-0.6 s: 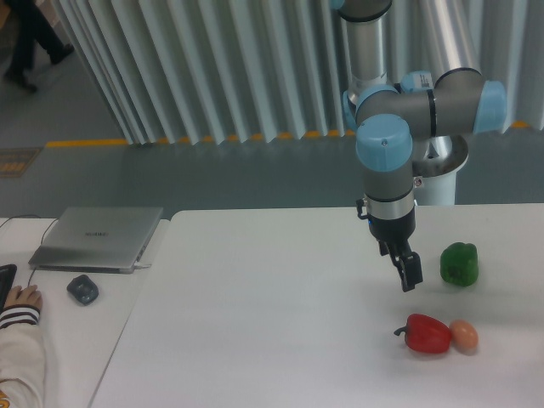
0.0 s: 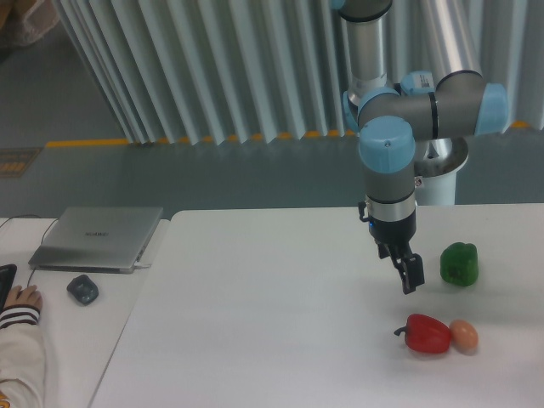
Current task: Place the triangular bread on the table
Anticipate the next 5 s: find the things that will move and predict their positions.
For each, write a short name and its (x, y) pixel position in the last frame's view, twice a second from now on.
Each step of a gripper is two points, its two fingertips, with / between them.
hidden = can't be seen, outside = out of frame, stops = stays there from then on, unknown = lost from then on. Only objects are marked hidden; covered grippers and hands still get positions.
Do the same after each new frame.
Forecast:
gripper: (408, 290)/(386, 257) (418, 293)/(394, 261) (467, 286)/(440, 255) outside/(508, 252) outside outside outside outside outside outside outside

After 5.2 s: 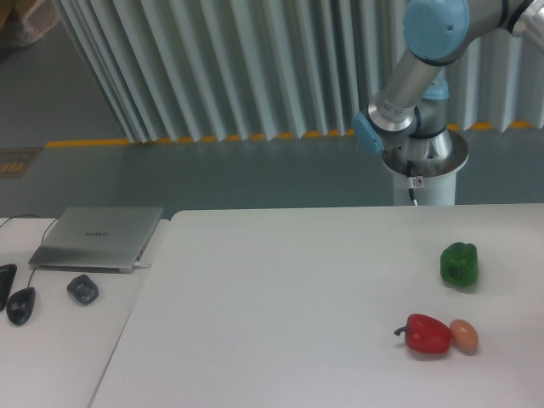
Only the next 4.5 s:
triangular bread: hidden hidden hidden hidden hidden hidden (510, 268) (478, 268) (436, 268) (404, 269)
gripper: outside outside outside outside outside outside (542, 256)/(532, 249) (456, 265)/(447, 257) (408, 261)/(402, 253) (411, 269)/(395, 249)

